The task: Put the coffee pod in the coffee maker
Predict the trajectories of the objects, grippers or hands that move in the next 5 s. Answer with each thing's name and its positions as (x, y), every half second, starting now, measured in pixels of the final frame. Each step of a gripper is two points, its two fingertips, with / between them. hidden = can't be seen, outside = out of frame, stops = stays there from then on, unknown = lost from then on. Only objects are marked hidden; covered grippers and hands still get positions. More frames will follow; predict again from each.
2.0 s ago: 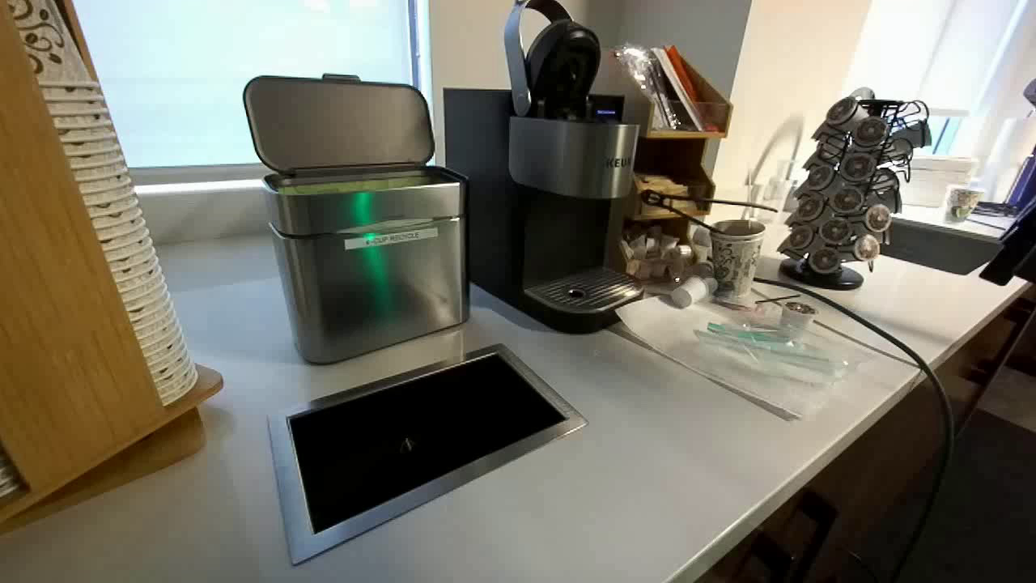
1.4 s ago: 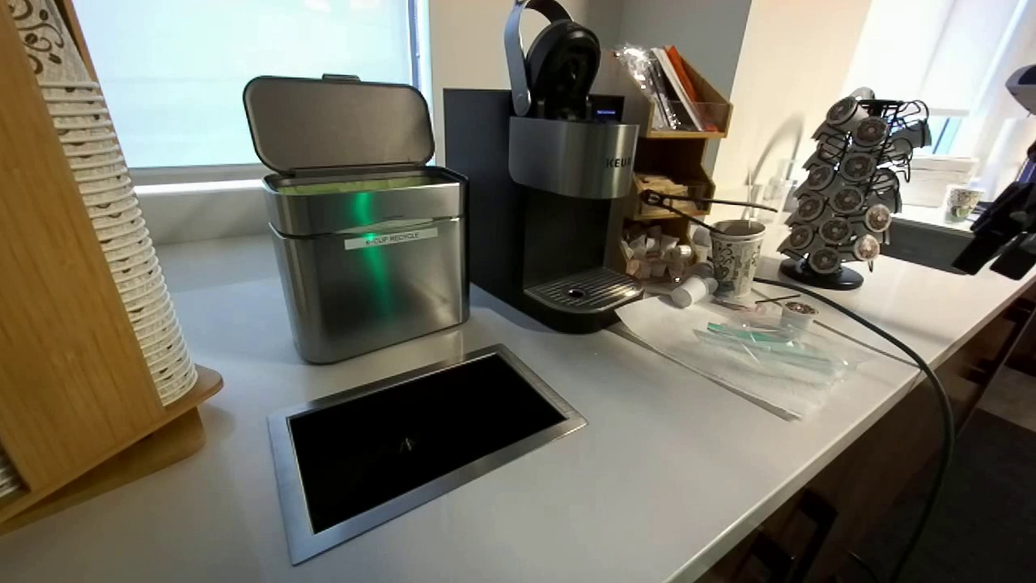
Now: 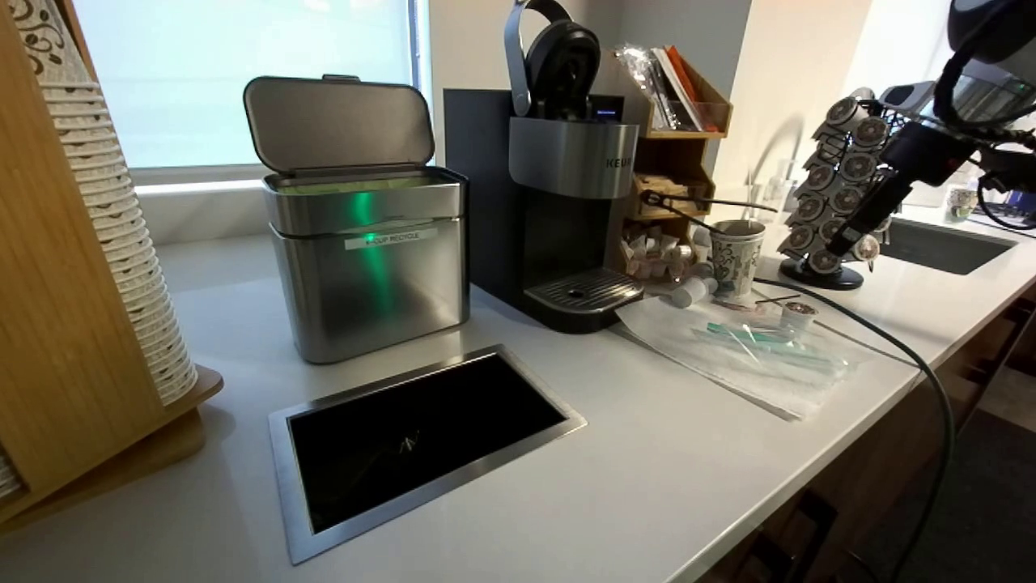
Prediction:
white coffee pod: (796, 319) (796, 319) (796, 319) (796, 319) (796, 319) (796, 318) (792, 305) (767, 229) (758, 150) (723, 73) (691, 47)
gripper: (837, 244)/(835, 254) (843, 263)/(823, 279) (825, 274)/(806, 289) (820, 298)/(801, 314) (805, 299)/(787, 311) (803, 307)/(787, 318) (798, 299)/(786, 308) (771, 217)/(764, 227) (762, 105)/(757, 114) (737, 72)/(731, 82) (685, 29)/(683, 37)

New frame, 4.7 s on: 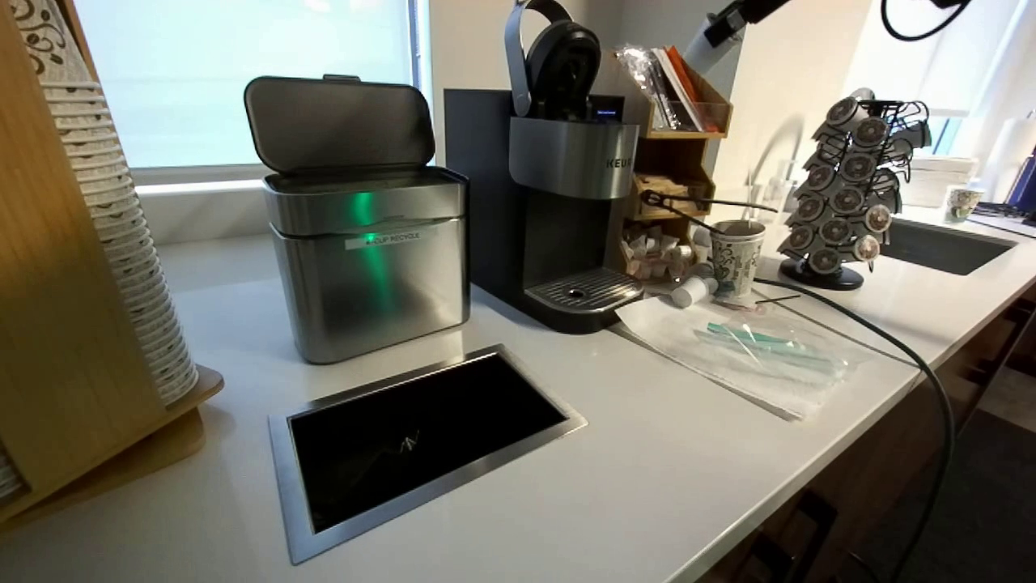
white coffee pod: (707, 47) (683, 47) (659, 47) (619, 73) (599, 91) (597, 101) stops
gripper: (716, 29)/(709, 40) (677, 28)/(676, 34) (662, 33)/(659, 39) (625, 51)/(617, 58) (600, 74)/(590, 82) (600, 89)/(592, 96) (609, 90)/(601, 98) (615, 87)/(605, 98) (609, 67)/(587, 77) (627, 49)/(593, 49) (648, 68)/(606, 70)

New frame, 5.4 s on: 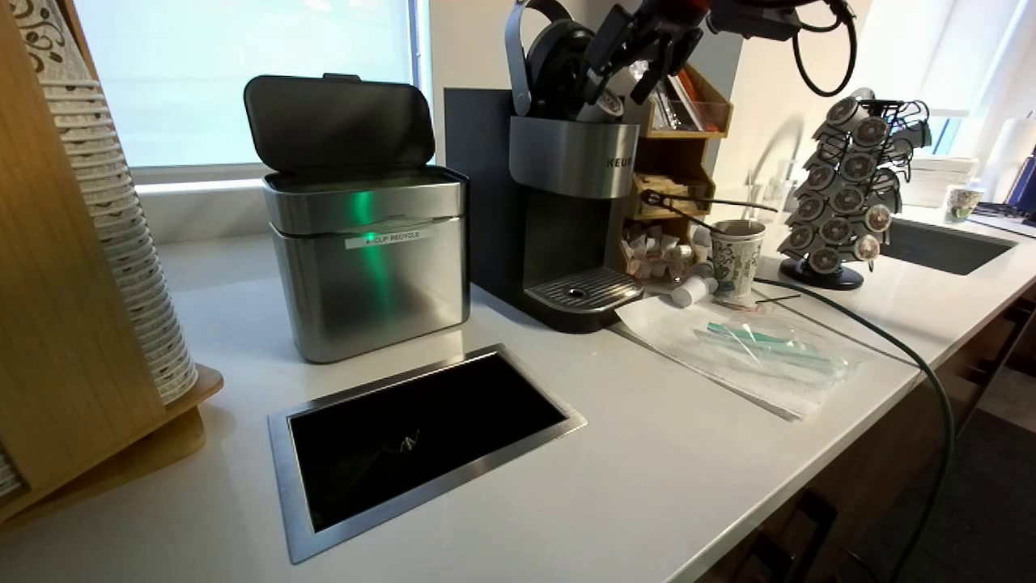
gripper: (634, 100)/(589, 101) (625, 99)/(580, 99) (615, 104)/(588, 105) (616, 89)/(588, 85) (629, 94)/(603, 88) (619, 108)/(592, 103) (618, 95)/(575, 88) (618, 94)/(574, 87) (614, 106)/(567, 96) (604, 103)/(555, 90) (599, 102)/(550, 83)

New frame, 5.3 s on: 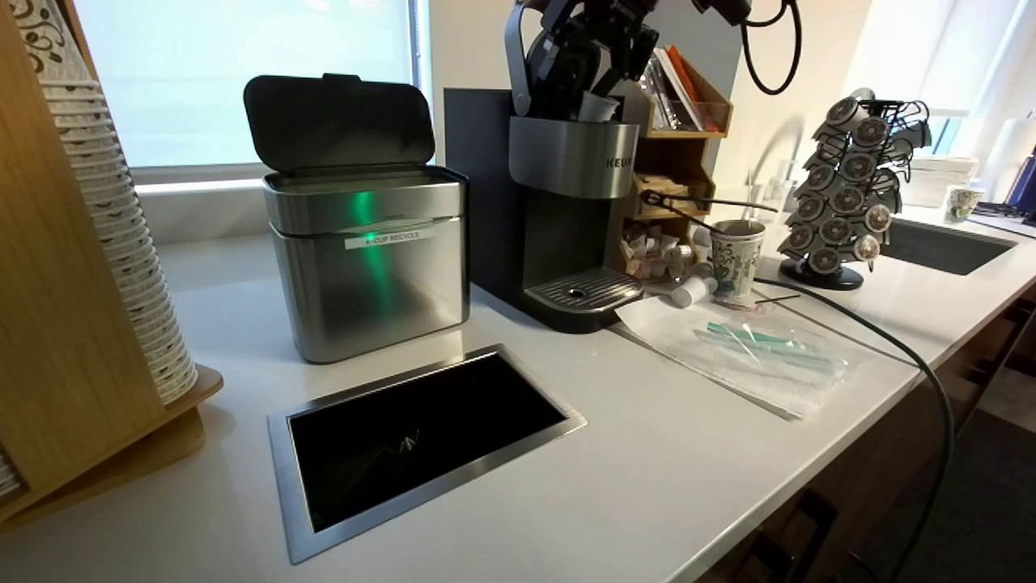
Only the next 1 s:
gripper: (593, 103)/(545, 81) (577, 118)/(531, 99) (575, 85)/(531, 68)

